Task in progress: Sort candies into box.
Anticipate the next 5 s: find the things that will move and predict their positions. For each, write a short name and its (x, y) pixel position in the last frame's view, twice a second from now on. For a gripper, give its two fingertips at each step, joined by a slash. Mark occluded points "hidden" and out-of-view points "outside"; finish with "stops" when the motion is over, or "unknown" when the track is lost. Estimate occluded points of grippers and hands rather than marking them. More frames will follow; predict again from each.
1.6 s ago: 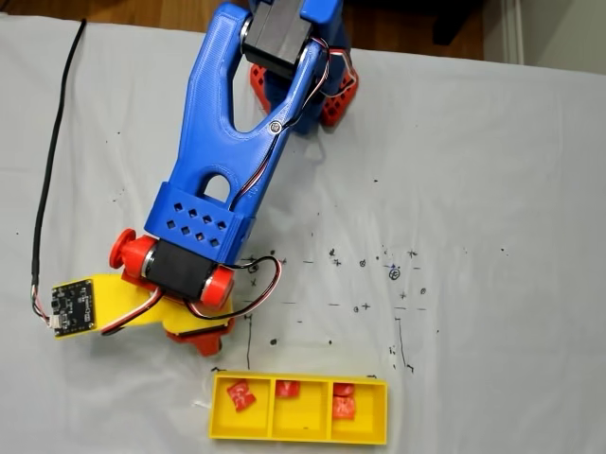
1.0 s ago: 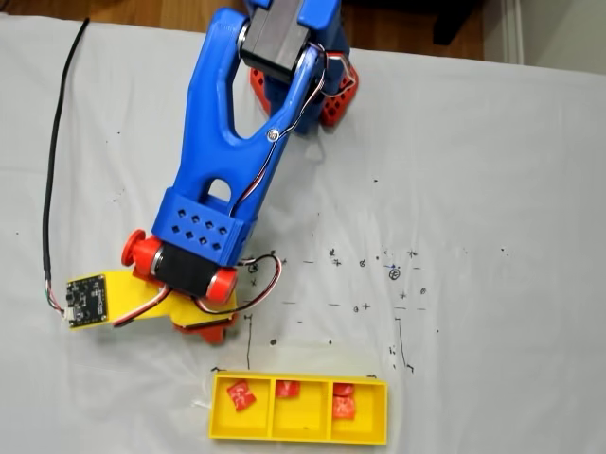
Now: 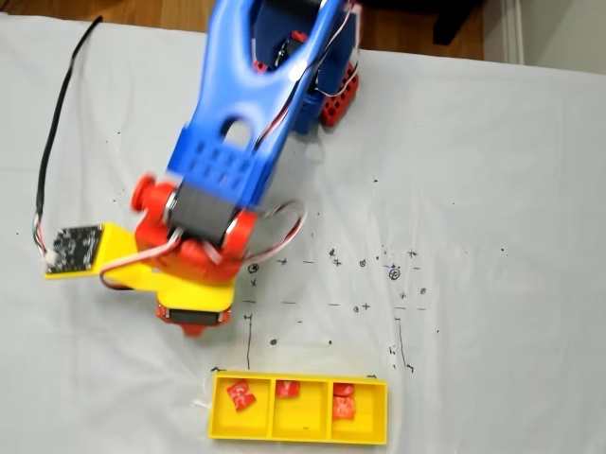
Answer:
gripper: (213, 351)/(194, 349) (290, 385)/(269, 382) (334, 420)/(313, 418) (336, 437)/(317, 435) (336, 441)/(316, 439) (335, 432)/(271, 425) (314, 387)/(313, 387) (257, 310)/(257, 310) (191, 283)/(191, 283) (188, 289)/(148, 290) (184, 293)/(127, 295)

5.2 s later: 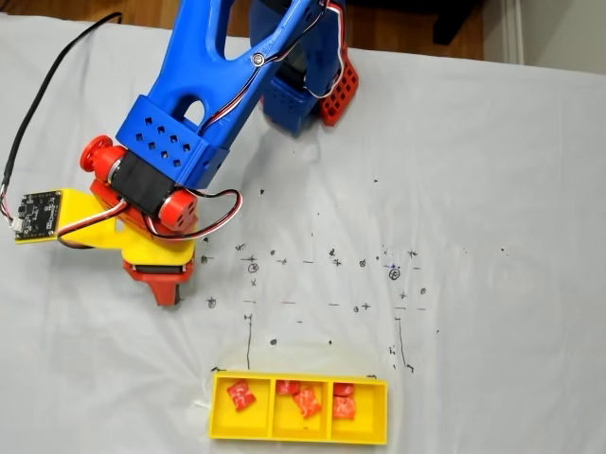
orange wrapped candy: hidden hidden hidden hidden hidden (214, 333) (241, 390) (247, 409) hidden hidden hidden
gripper: (176, 297)/(115, 297) (177, 298)/(117, 298) (189, 313)/(137, 314) (191, 314)/(172, 315) (198, 321)/(179, 321) (240, 356)/(219, 356) (277, 414)/(256, 412) (283, 443)/(263, 442) (284, 445)/(264, 444) (277, 432)/(258, 432) (278, 430)/(198, 431)

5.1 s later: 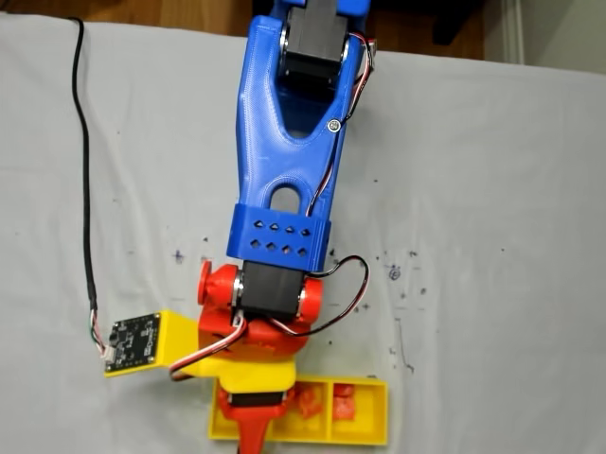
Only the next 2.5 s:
gripper: (278, 430)/(196, 431) (278, 419)/(274, 419) (337, 341)/(337, 341) (350, 261)/(350, 261) (333, 237)/(333, 237) (318, 239)/(317, 238)

